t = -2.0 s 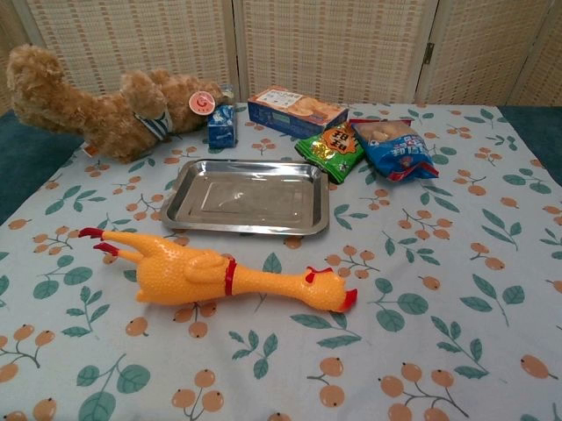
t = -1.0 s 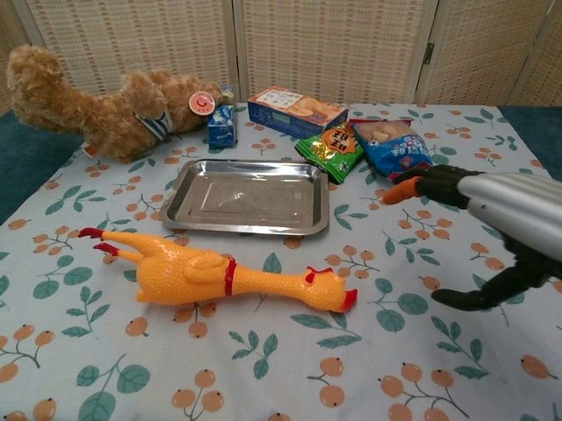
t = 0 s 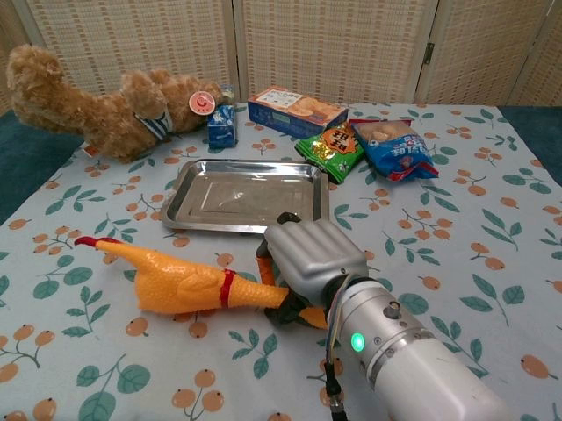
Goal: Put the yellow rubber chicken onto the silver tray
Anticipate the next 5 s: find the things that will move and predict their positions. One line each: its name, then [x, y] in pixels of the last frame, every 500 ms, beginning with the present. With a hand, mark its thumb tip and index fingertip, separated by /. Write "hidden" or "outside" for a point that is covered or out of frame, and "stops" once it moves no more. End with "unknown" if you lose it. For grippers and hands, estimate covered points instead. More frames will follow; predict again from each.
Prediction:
yellow rubber chicken: [214, 289] [218, 265] [219, 225] [195, 208] [209, 192] [202, 189] [198, 189] [193, 196] [175, 198] [194, 190] [199, 193]
left robot hand: outside outside outside [47, 227]/[85, 135] [106, 239]/[139, 152] [117, 223]/[146, 135] [99, 227]/[134, 139] [89, 221]/[127, 137] [109, 235]/[150, 157] [132, 221]/[161, 166] [134, 229]/[164, 163]
right robot hand: [267, 312]/[269, 286] [284, 270]/[287, 245] [284, 234]/[290, 207] [258, 218]/[267, 193] [259, 210]/[270, 186] [241, 218]/[255, 191] [240, 213]/[255, 186] [240, 215]/[255, 188] [222, 215]/[236, 187] [226, 213]/[241, 184] [233, 211]/[247, 182]

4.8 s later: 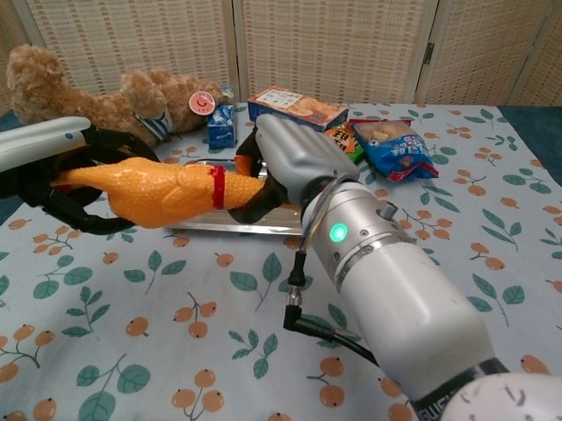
yellow rubber chicken: [198, 190] [201, 197] [213, 194] [227, 185] [219, 175] [222, 181] [239, 178] [272, 161] [284, 156] [266, 167] [260, 174]
left robot hand: [134, 223]/[161, 166] [134, 239]/[169, 158] [142, 233]/[176, 147] [159, 223]/[184, 166] [150, 202]/[173, 150] [145, 226]/[179, 161] [128, 224]/[166, 146] [104, 189]/[138, 110] outside outside outside
right robot hand: [230, 211]/[244, 182] [237, 210]/[250, 181] [243, 210]/[256, 182] [254, 200]/[265, 172] [245, 200]/[259, 177] [249, 200]/[262, 176] [266, 193]/[278, 168] [296, 180]/[308, 158] [305, 175]/[316, 155] [288, 181]/[296, 161] [277, 195]/[282, 148]

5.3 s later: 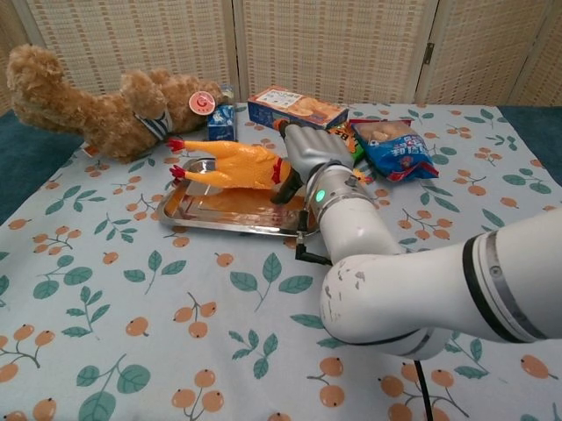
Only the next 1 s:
right robot hand: [273, 200]/[277, 126] [354, 197]/[321, 98] outside

